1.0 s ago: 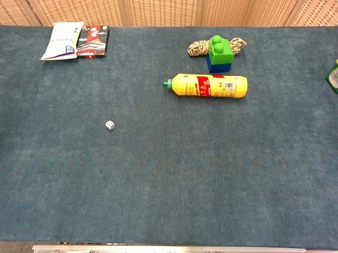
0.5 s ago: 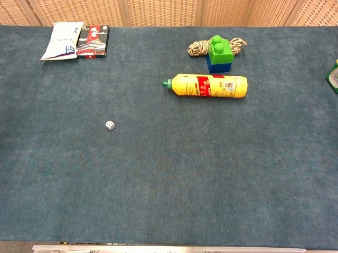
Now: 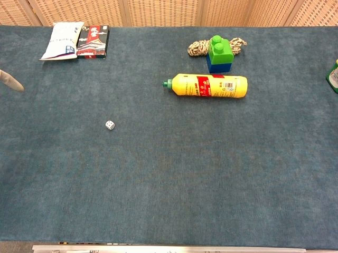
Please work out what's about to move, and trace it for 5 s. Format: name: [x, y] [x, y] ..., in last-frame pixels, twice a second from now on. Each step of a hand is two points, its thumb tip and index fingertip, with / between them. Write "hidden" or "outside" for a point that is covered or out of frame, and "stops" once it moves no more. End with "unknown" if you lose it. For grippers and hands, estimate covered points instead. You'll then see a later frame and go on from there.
white five-fingered robot hand: [0, 94]/[23, 90] [38, 106]/[59, 126] [61, 119]/[83, 131] [74, 125]/[96, 133] [80, 125]/[101, 132] [81, 123]/[101, 130] [86, 123]/[104, 132] [87, 123]/[105, 131] [89, 122]/[107, 131] [92, 118]/[109, 127] [99, 116]/[115, 125]

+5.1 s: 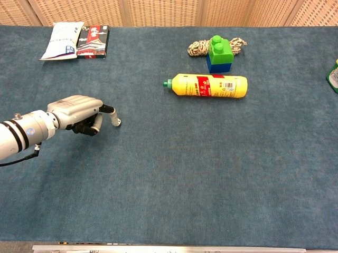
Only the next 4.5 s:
small white die: [116, 122] [114, 121] [114, 121] [114, 120] [113, 119] [113, 116] [113, 113] stops
white five-fingered robot hand: [100, 115]/[116, 125] [98, 114]/[115, 124] [97, 117]/[112, 128] [99, 119]/[115, 129] [97, 115]/[113, 125] [97, 111]/[112, 121] [96, 105]/[111, 115] [94, 101]/[109, 110] outside outside

